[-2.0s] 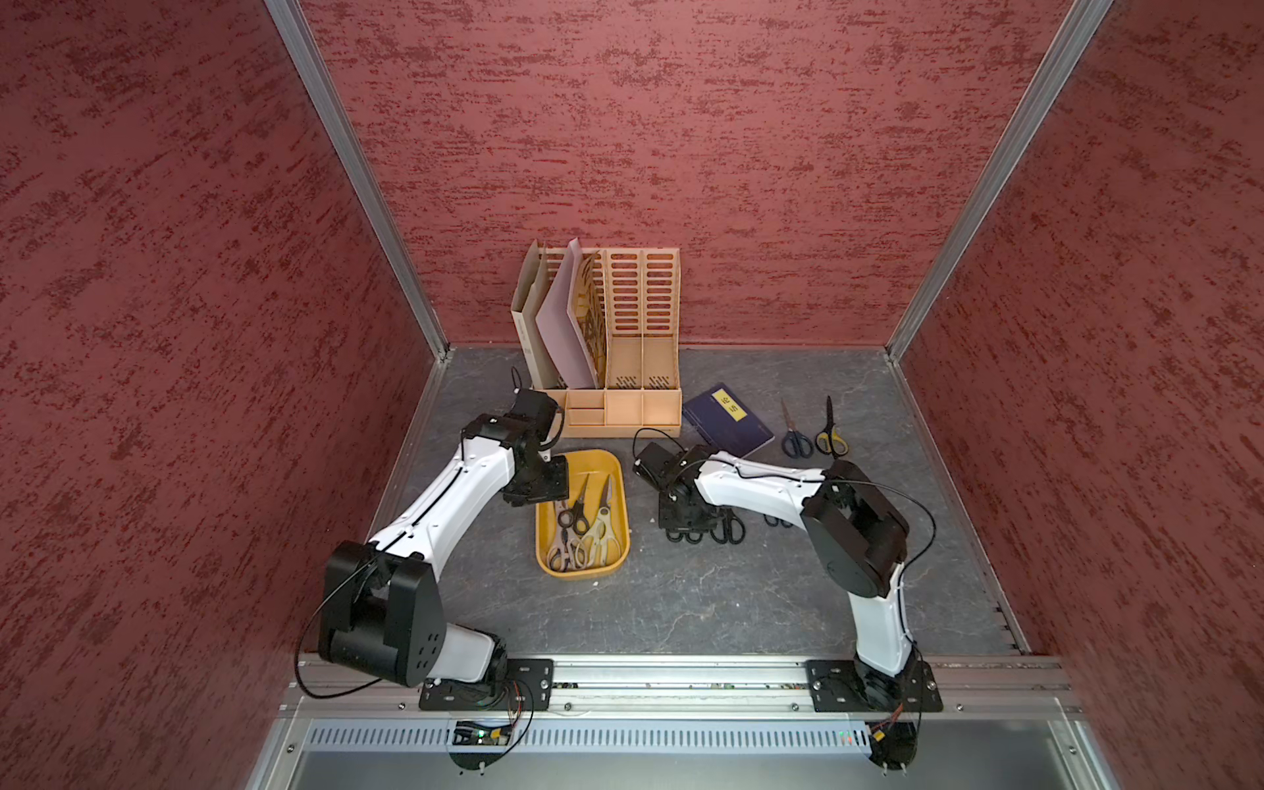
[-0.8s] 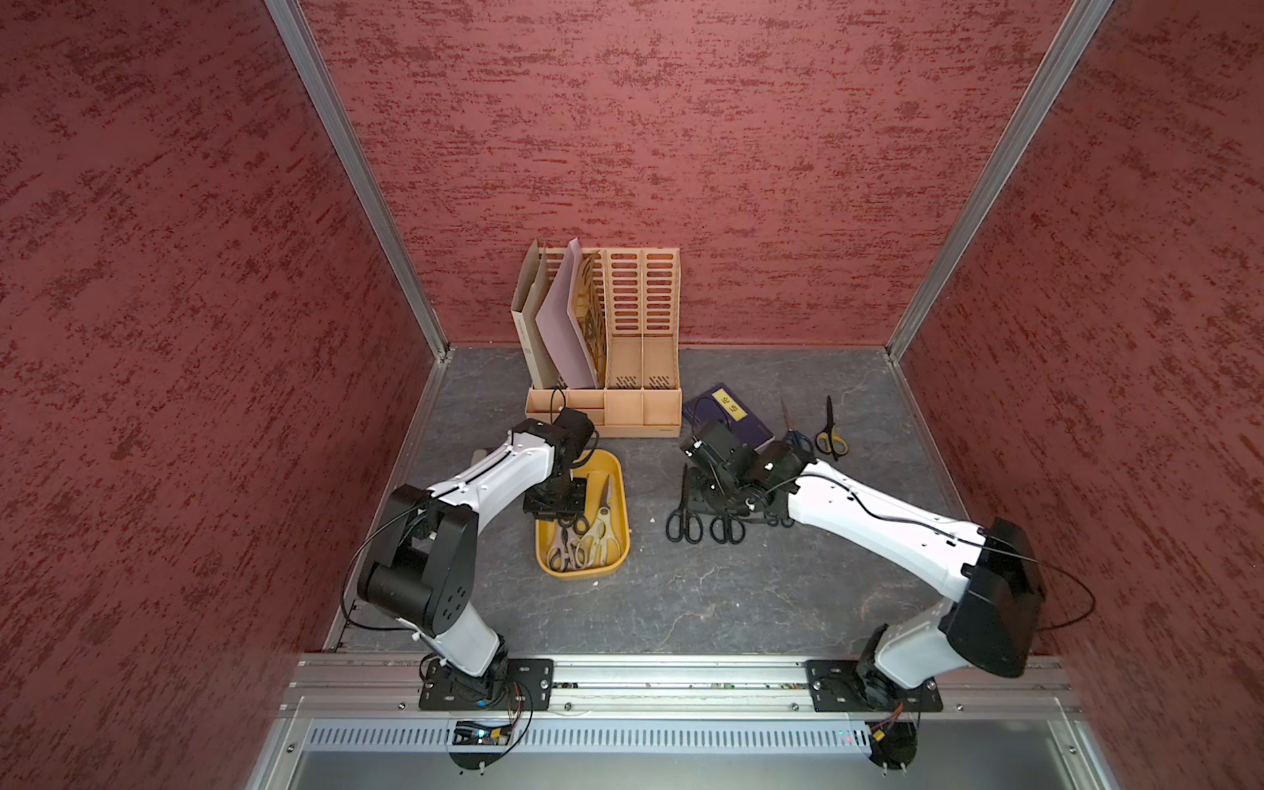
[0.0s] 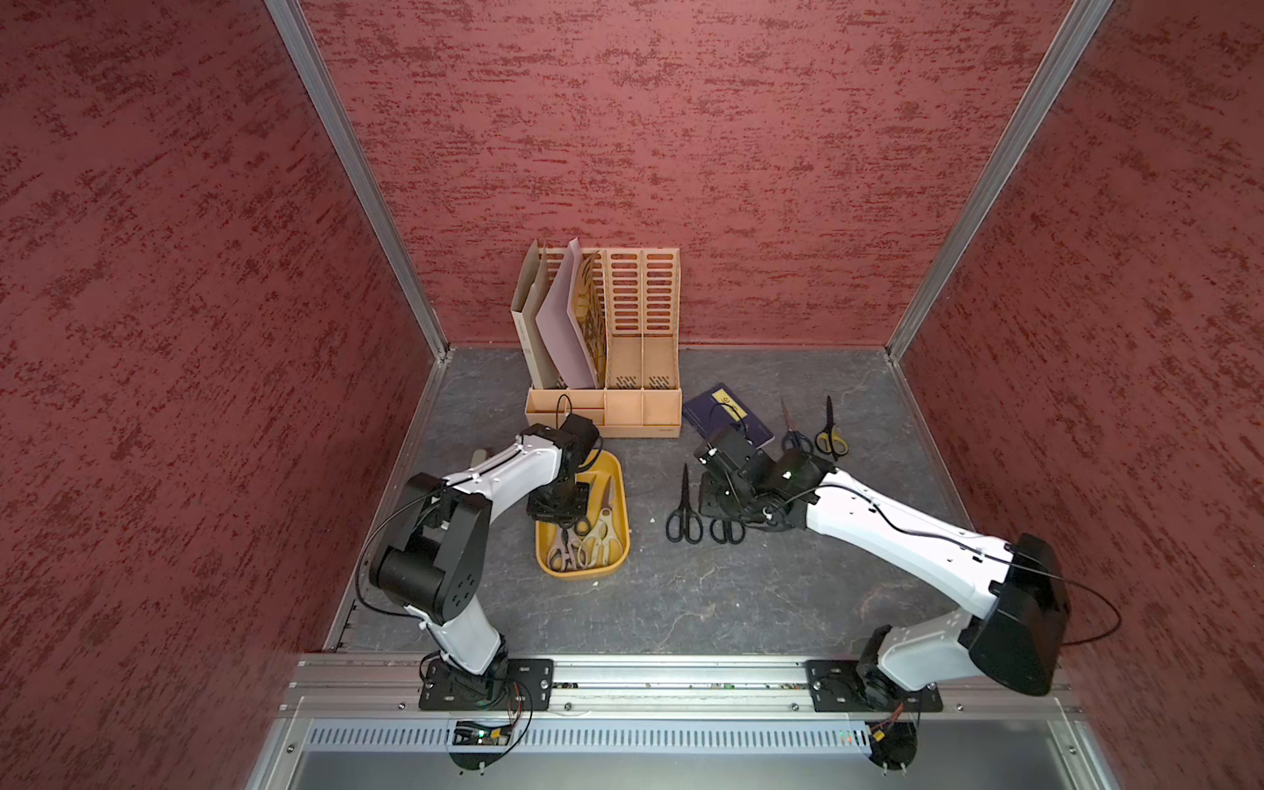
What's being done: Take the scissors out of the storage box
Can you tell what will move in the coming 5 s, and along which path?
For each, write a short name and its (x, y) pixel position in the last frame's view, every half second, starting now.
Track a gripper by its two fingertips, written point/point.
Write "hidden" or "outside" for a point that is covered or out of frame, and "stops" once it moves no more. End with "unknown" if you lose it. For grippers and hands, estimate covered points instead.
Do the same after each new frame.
yellow storage box: (583, 513) (583, 513) (583, 513) (583, 513) (571, 515) (560, 515) (555, 515) (555, 515) (556, 513) (561, 505) (570, 500)
small black scissors: (577, 508) (575, 504) (608, 480) (658, 496) (644, 506) stops
pink scissors: (565, 533) (565, 533) (565, 533) (565, 533) (553, 533) (544, 533) (539, 533) (539, 531) (540, 530) (548, 521) (556, 515)
cream-handled scissors: (602, 525) (602, 525) (602, 525) (602, 525) (587, 527) (578, 527) (575, 527) (576, 525) (575, 521) (576, 509) (585, 502)
robot's left gripper: (558, 521)/(564, 522) (555, 517)/(560, 517) (586, 499)/(591, 498) (648, 519)/(652, 518) (626, 525)/(631, 524) (619, 530)/(627, 528) (600, 496)/(621, 490) (494, 500)/(521, 482) (495, 508)/(517, 494) (514, 504)/(518, 502) (519, 495)/(523, 494)
robot's right gripper: (702, 499)/(720, 502) (703, 498)/(721, 501) (706, 491)/(724, 493) (722, 497)/(740, 500) (730, 499)/(748, 502) (730, 498)/(748, 501) (727, 497)/(745, 500) (708, 496)/(726, 497) (705, 497)/(724, 498) (659, 498)/(677, 496) (581, 521)/(597, 515)

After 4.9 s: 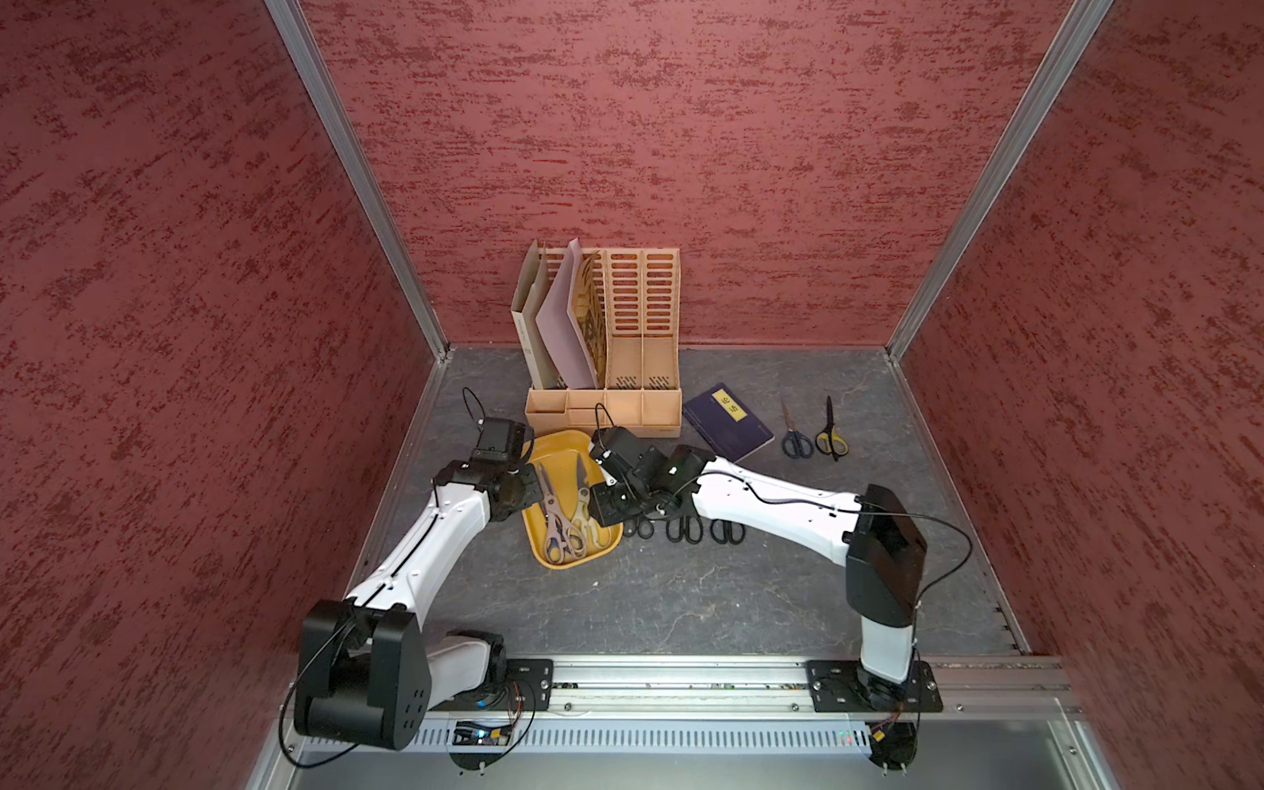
pink scissors: (557, 515) (554, 515) (551, 517) (559, 508) (572, 498) (681, 500) (737, 543) (784, 539) (812, 513) (827, 519) (830, 523)
robot's right gripper: (589, 512)/(606, 506) (575, 546)/(591, 539) (574, 536)/(583, 532) (582, 532)/(585, 531) (590, 522)/(593, 521) (702, 516)/(705, 515) (766, 572)/(769, 572) (803, 578)/(806, 579) (824, 549)/(827, 550) (839, 549)/(841, 551) (835, 549)/(844, 552)

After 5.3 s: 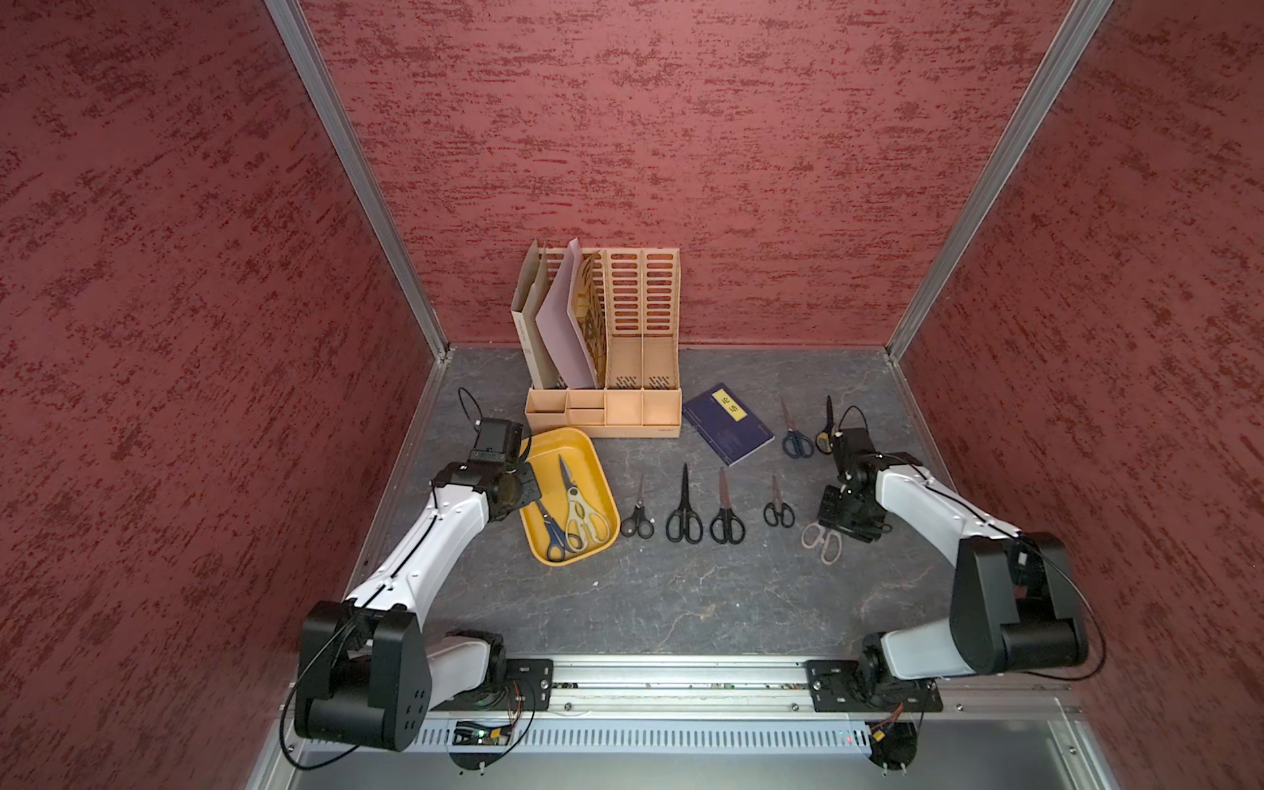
robot's right gripper: (828, 525)/(849, 533) (825, 496)/(857, 513) (821, 479)/(850, 495) (809, 471)/(834, 486) (770, 460)/(792, 466) (623, 508)/(641, 505) (569, 529)/(589, 524) (572, 535)/(594, 530) (573, 538)/(596, 532) (575, 540)/(590, 536) (576, 528)/(592, 524)

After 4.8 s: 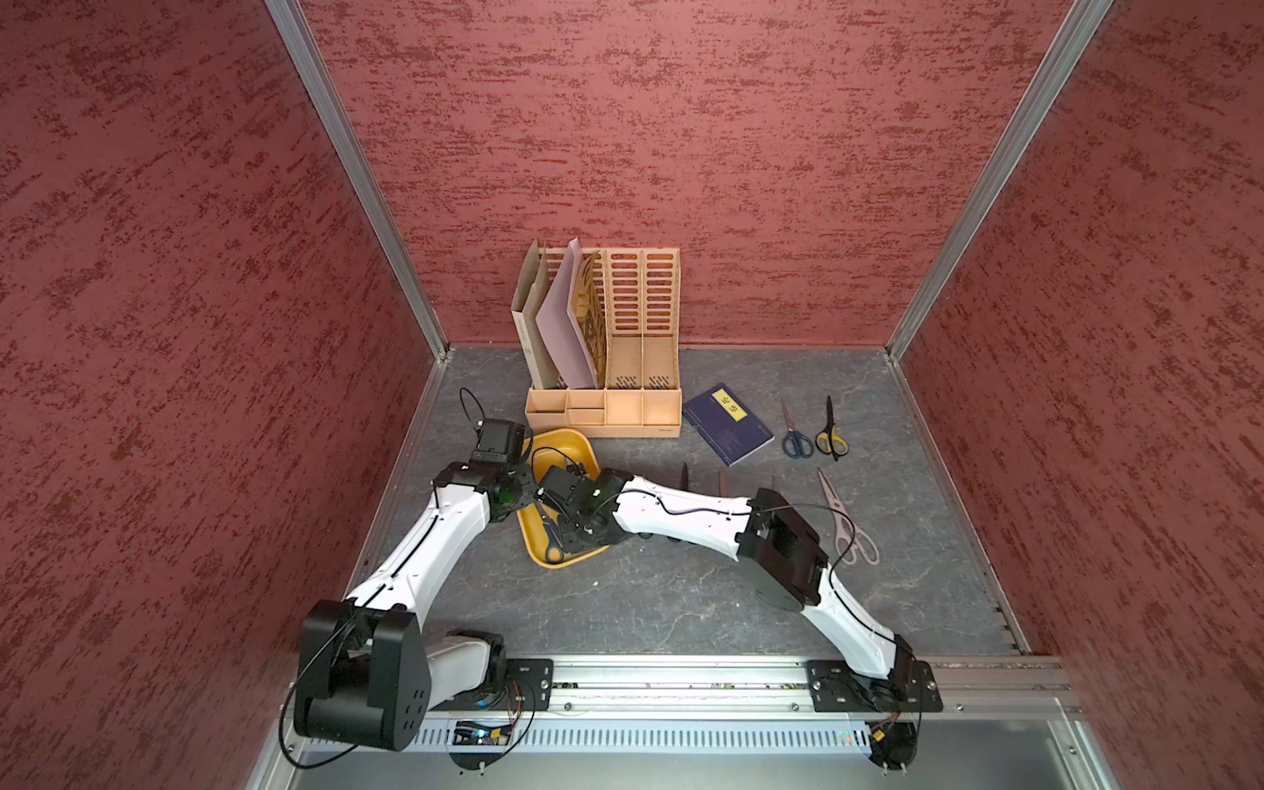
cream-handled scissors: hidden hidden (709, 411) (746, 392) (824, 390) (867, 409) (874, 427) stops
robot's right gripper: (576, 537)/(591, 533) (574, 512)/(590, 509) (678, 446)/(694, 444) (738, 405)/(752, 404) (823, 406)/(837, 406) (867, 434)/(881, 435) (871, 444)/(885, 446) (869, 444)/(888, 445) (858, 427)/(879, 432) (702, 420)/(719, 417) (591, 508)/(603, 500)

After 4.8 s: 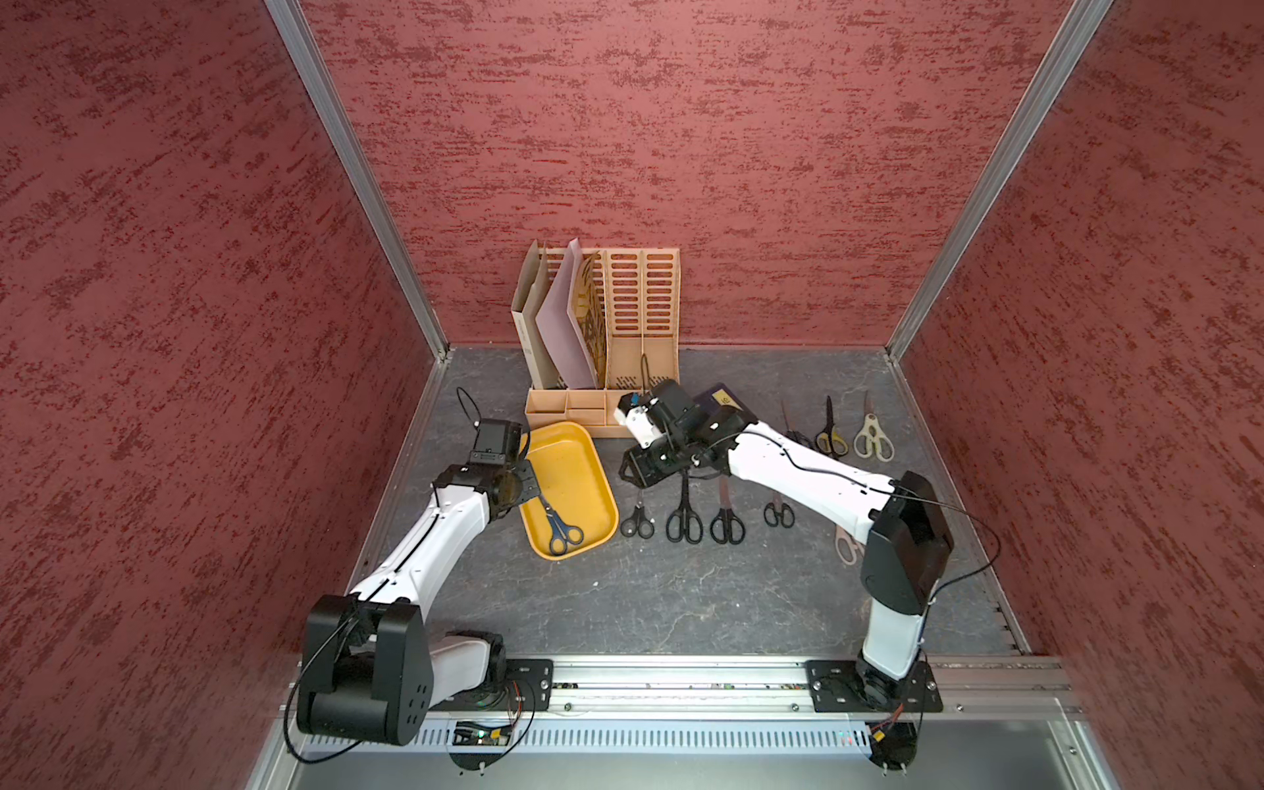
blue scissors: (559, 523) (557, 520) (559, 516) (559, 512) (561, 509) (571, 490) (640, 464) (741, 452) (768, 479) (743, 517) (681, 561)
robot's left gripper: (515, 488)/(519, 486) (514, 486)/(518, 484) (515, 482)/(519, 481) (514, 482)/(518, 480) (512, 483)/(516, 482) (502, 493)/(505, 491) (500, 502)/(503, 500) (489, 503)/(520, 484) (494, 477)/(524, 457) (505, 471)/(534, 451) (512, 479)/(540, 460)
robot's right gripper: (620, 476)/(633, 469) (585, 531)/(597, 522) (570, 532)/(582, 522) (577, 525)/(581, 522) (578, 523)/(580, 522) (575, 502)/(576, 501) (662, 474)/(664, 473) (751, 475)/(753, 474) (792, 494)/(794, 494) (754, 538)/(756, 537) (673, 607)/(675, 606)

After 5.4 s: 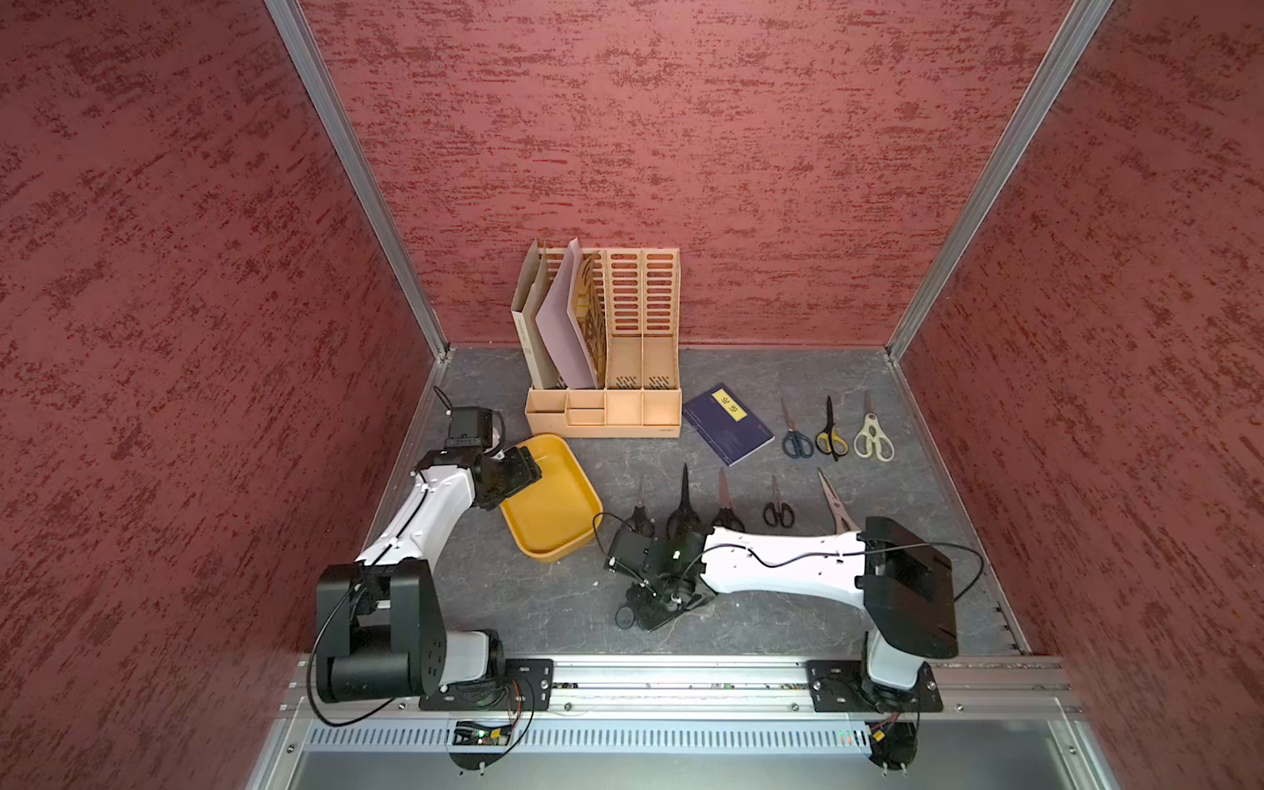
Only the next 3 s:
robot's left gripper: (511, 489)/(540, 471) (509, 486)/(539, 469) (508, 480)/(539, 463) (484, 454)/(519, 439) (469, 457)/(514, 444) (492, 440)/(538, 436) (496, 441)/(541, 439)
robot's right gripper: (651, 617)/(653, 616) (654, 631)/(656, 630) (650, 603)/(672, 590) (755, 433)/(778, 432) (807, 453)/(836, 454) (800, 445)/(845, 446) (800, 439)/(846, 440)

